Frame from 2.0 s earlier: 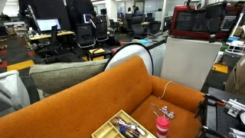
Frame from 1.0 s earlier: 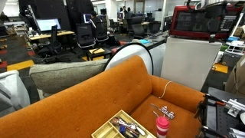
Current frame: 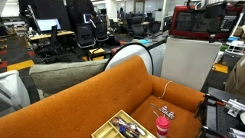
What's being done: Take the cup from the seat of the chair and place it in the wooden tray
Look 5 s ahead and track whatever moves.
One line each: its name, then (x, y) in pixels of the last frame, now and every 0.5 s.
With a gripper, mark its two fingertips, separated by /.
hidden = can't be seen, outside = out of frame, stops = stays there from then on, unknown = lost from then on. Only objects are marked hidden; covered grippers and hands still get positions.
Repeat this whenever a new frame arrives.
gripper: (211, 40)/(212, 42) (211, 40)/(212, 42) (207, 45)/(207, 48) (203, 55)/(202, 59) (203, 54)/(202, 58) (186, 65)/(184, 71) (176, 75)/(173, 83) (176, 75)/(173, 82) (171, 81)/(168, 89) (161, 94)/(159, 103) (159, 95)/(156, 104)

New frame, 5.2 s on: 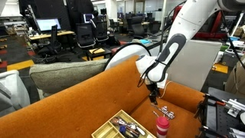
gripper: (159, 95)/(156, 104) (157, 99)/(154, 107) (158, 108)/(154, 116) (156, 110)/(153, 118) (156, 111)/(154, 119) (157, 114)/(154, 122) (160, 116)/(157, 125) (162, 119)/(159, 127) (156, 114)/(153, 123) (154, 113)/(150, 121) (155, 117)/(152, 125)

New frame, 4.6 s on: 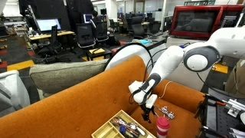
gripper: (154, 114)/(150, 122) (156, 118)/(153, 126) (158, 121)/(155, 130) (161, 119)/(159, 128) (162, 119)/(160, 129) (163, 120)/(162, 129) (163, 119)/(161, 128) (163, 118)/(161, 127) (162, 119)/(161, 127) (159, 119)/(159, 127) (163, 120)/(162, 128)

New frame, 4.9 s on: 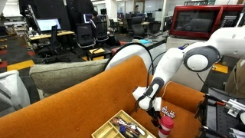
white travel cup with pink lid and sleeve: (165, 128) (166, 128) (167, 128) (167, 128) (168, 127) (168, 126) (167, 123) (165, 116) (160, 107) (154, 108) (151, 118)
gripper: (161, 119)/(161, 128) (164, 120)/(163, 128) (165, 121)/(164, 129) (167, 122)/(165, 130) (167, 122)/(165, 129) (167, 121)/(167, 127) (166, 118)/(166, 123) (165, 112)/(167, 117) (158, 101)/(159, 107) (150, 100)/(155, 109) (148, 111)/(154, 121)

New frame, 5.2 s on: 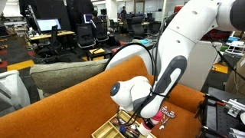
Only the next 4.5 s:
white travel cup with pink lid and sleeve: (150, 122) (149, 128) (149, 133) (148, 136) (145, 135) (142, 134) stops
gripper: (145, 114)/(152, 125) (145, 123)/(153, 135) (143, 127)/outside (143, 128)/outside (138, 125)/(144, 136) (139, 124)/(145, 136) (135, 127)/outside (125, 126)/outside (124, 116)/(129, 129) unknown

